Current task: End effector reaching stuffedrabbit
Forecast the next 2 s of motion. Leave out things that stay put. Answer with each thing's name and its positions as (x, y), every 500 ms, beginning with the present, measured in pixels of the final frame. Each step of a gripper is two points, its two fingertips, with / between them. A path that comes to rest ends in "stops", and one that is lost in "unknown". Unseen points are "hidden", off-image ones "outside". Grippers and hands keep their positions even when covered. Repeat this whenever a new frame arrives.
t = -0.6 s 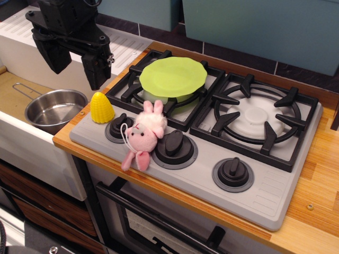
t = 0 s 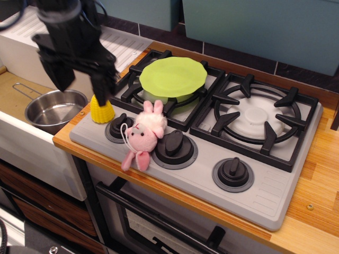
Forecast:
black robot gripper: (63, 90)/(102, 105) (86, 106)/(126, 119) (99, 117)/(139, 130) (108, 135)/(148, 148) (113, 146)/(152, 156)

